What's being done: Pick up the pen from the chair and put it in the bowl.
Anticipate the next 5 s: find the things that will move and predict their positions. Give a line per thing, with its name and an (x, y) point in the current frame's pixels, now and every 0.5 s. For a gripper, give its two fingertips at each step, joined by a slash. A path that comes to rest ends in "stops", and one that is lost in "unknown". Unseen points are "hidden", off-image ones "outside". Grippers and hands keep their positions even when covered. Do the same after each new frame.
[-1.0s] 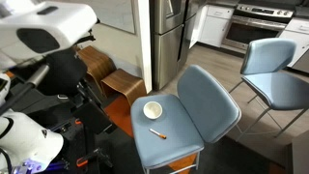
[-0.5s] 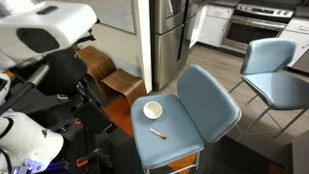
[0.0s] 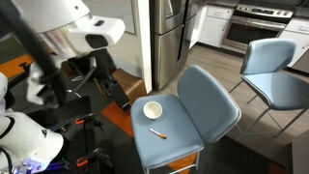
white pen with orange cap: (158, 133) (158, 133) (158, 133) (158, 133) hidden hidden hidden hidden (154, 122) (155, 116) (155, 108)
gripper: (128, 108)/(115, 92) (143, 104)/(137, 90) (149, 120)/(150, 105) (154, 130)/(159, 116) (155, 137)/(160, 124) (157, 139)/(162, 128) (158, 139)/(161, 133) (159, 135)/(160, 134) (156, 126)/(156, 125) (158, 114)/(158, 112) (159, 111)/(159, 110)

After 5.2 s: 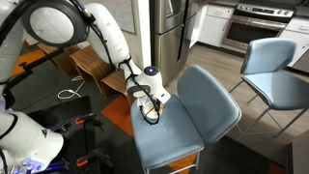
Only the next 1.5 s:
gripper: (159, 110)/(159, 108) (159, 109)/(159, 107) (158, 110)/(158, 104) (153, 109)/(151, 98)

